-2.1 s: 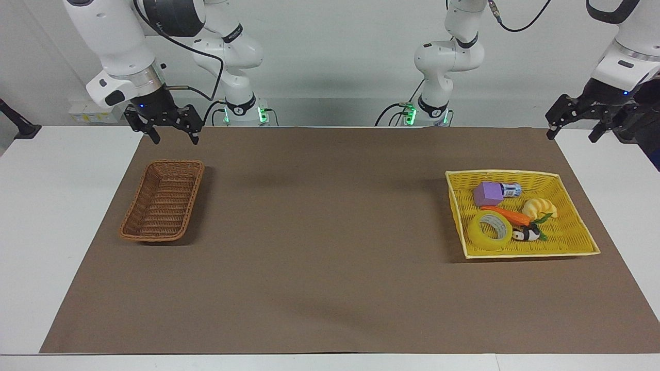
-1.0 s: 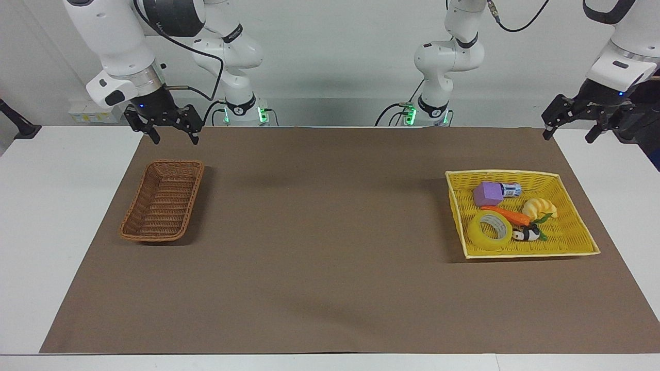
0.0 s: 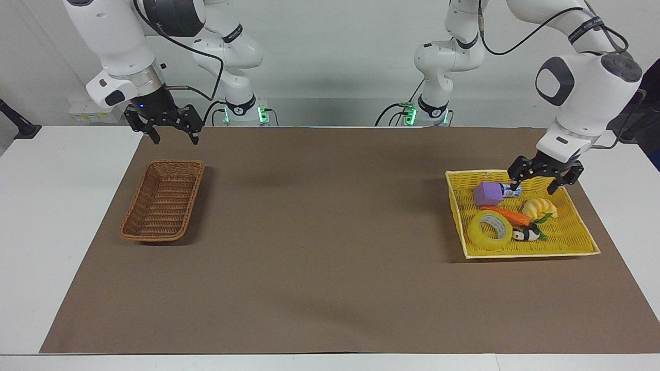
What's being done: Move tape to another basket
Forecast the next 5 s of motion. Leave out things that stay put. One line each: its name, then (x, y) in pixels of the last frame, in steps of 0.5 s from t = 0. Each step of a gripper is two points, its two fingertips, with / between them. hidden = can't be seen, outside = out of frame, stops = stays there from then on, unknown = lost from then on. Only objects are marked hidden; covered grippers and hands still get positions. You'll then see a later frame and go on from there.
yellow tape roll: (489, 231) (489, 231) (489, 231) (488, 231) (486, 233) (489, 230) (471, 217) (425, 210) (391, 205) (372, 202) (367, 203)
robot's left gripper: (515, 189)/(549, 192) (502, 213)/(533, 215) (494, 228)/(525, 230) (490, 233)/(520, 235) (497, 235)/(509, 236) (503, 233)/(510, 234) (495, 216)/(502, 217) (438, 213)/(445, 214) (402, 209)/(408, 209) (380, 204)/(387, 204) (379, 204)/(386, 205)
robot's right gripper: (159, 141)/(195, 142) (159, 141)/(195, 142) (159, 141)/(195, 142) (161, 142)/(197, 142) (175, 142)/(211, 140) (202, 150)/(234, 145) (241, 170)/(270, 162) (292, 187)/(317, 178) (326, 196)/(346, 184) (345, 203)/(364, 190) (343, 210)/(363, 198)

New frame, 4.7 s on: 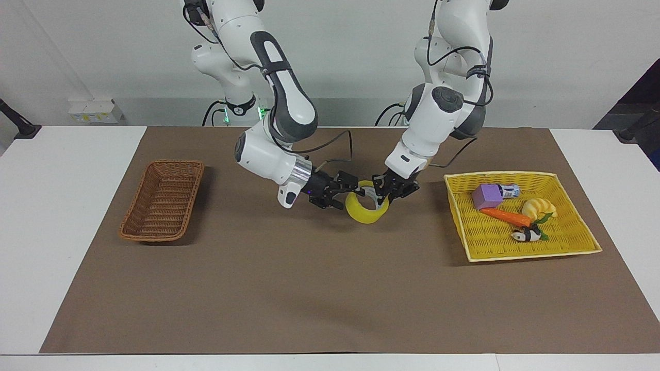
yellow tape roll: (367, 202) (367, 203) (367, 203) (366, 203) (363, 205) (351, 210) (321, 213) (273, 204) (218, 202) (184, 191) (160, 185)
robot's left gripper: (380, 204)/(386, 205) (379, 204)/(386, 205) (380, 204)/(386, 205) (376, 202)/(400, 203) (428, 201)/(459, 202) (501, 188)/(538, 189) (533, 162)/(573, 163) (529, 145)/(568, 146) stops
robot's right gripper: (343, 207)/(363, 195) (349, 209)/(369, 198) (360, 208)/(364, 206) (365, 207)/(365, 207) (358, 210)/(358, 210) (345, 217)/(345, 217) (312, 219)/(312, 219) (266, 210)/(266, 210) (210, 206)/(210, 206) (145, 196)/(145, 196) (149, 185)/(149, 185)

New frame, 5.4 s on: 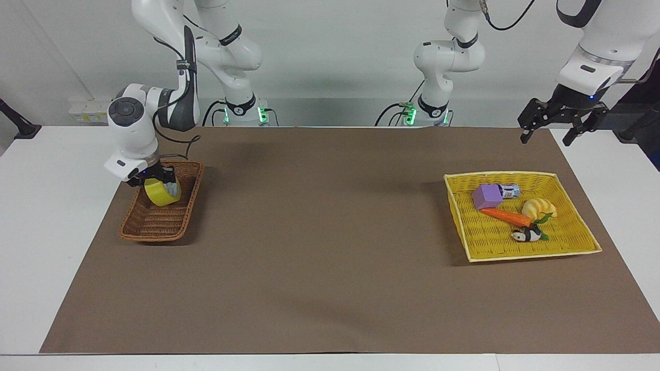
robot's right gripper: (149, 189)/(158, 188) (137, 187)/(169, 184) (136, 186)/(169, 183) (129, 201)/(166, 199) (146, 179)/(182, 183) (147, 132)/(183, 136) stops

